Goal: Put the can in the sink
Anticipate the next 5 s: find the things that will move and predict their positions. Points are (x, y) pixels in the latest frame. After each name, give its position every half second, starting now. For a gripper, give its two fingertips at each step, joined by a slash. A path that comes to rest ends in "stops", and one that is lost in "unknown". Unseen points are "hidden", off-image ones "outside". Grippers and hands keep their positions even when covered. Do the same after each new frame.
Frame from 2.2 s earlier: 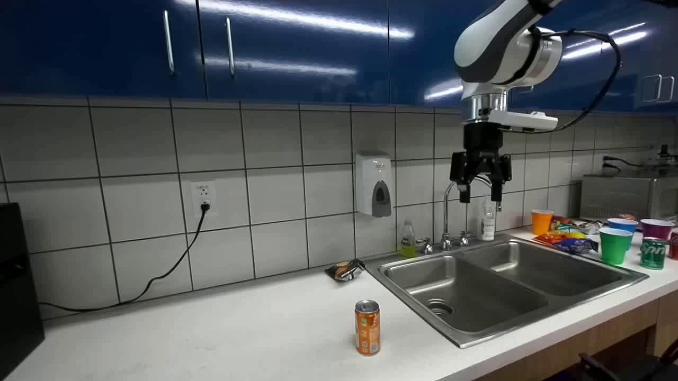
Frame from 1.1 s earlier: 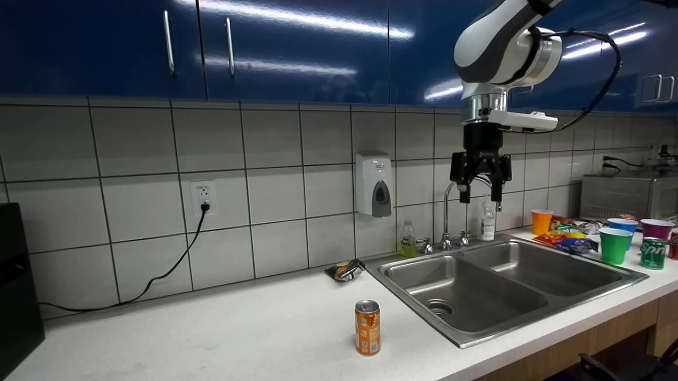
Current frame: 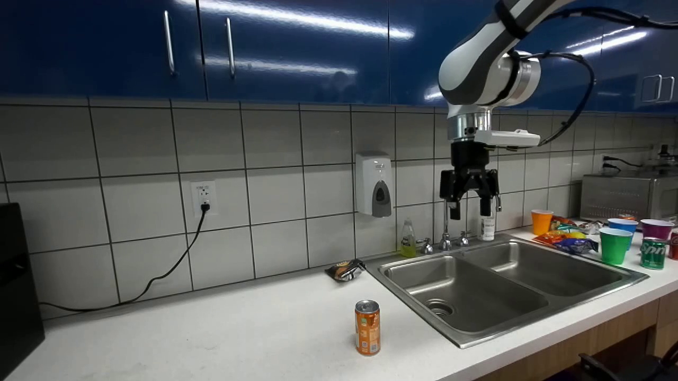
gripper: (483, 215)/(457, 220) (463, 235)/(439, 241) (444, 246)/(421, 253) (422, 254)/(400, 262) (400, 261)/(378, 271) (382, 264)/(360, 275) (379, 273)/(358, 285) (382, 285)/(362, 298) (383, 290)/(364, 305) (381, 300)/(363, 317) (384, 306)/(366, 324)

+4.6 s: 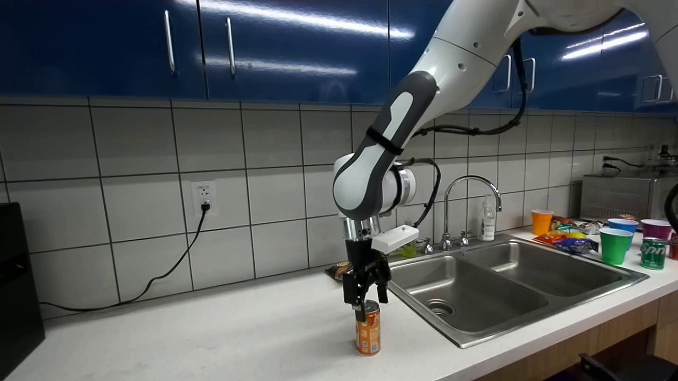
orange soda can: (368, 327) (368, 327) (368, 327) (368, 327) (367, 327) (366, 326) (367, 325) (371, 320) (375, 316) (386, 311) (406, 306)
gripper: (381, 302)/(363, 319) (384, 307)/(366, 325) (383, 309)/(366, 328) (379, 309)/(361, 327) (374, 313)/(361, 326) (372, 313)/(360, 325) (373, 311)/(361, 323) (371, 302)/(358, 314) (378, 298)/(365, 310) (392, 298)/(379, 309) (414, 294)/(400, 304)

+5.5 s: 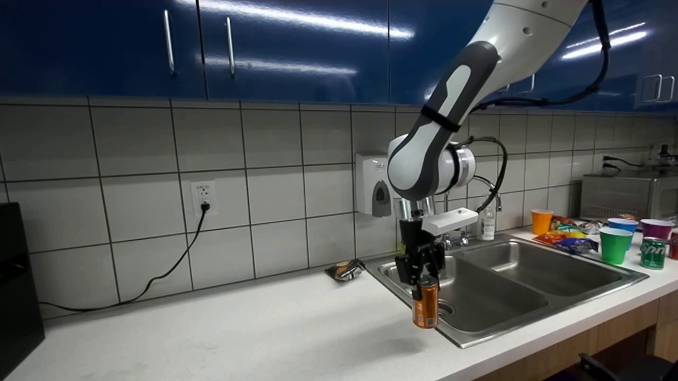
orange soda can: (425, 302) (442, 298) (458, 293) (471, 287) (476, 285) (475, 289) (469, 298) (463, 306) (458, 314) (455, 320) (454, 322)
gripper: (433, 289)/(419, 299) (450, 286)/(434, 294) (467, 281)/(450, 288) (482, 276)/(464, 281) (488, 275)/(469, 279) (486, 281)/(467, 285) (480, 290)/(462, 294) (471, 301)/(454, 305) (467, 310)/(450, 314) (464, 315)/(447, 319) (463, 318)/(446, 322)

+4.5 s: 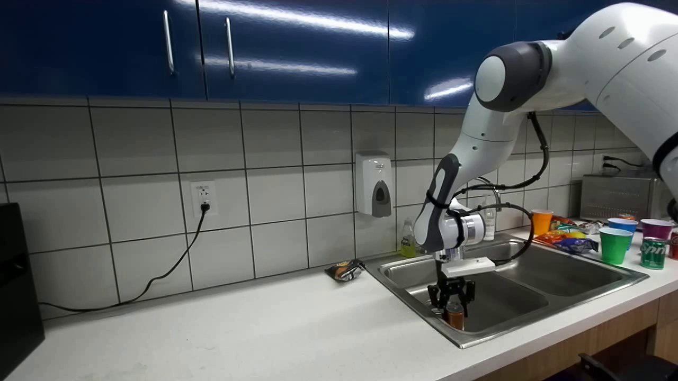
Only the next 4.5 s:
gripper: (464, 315)/(447, 320) (463, 318)/(446, 322) (463, 318)/(446, 323) (466, 316)/(442, 322) (465, 314)/(440, 320) (462, 301)/(437, 307) (467, 299)/(441, 305) (471, 295)/(445, 301) (476, 288)/(449, 296) (485, 281)/(457, 290)

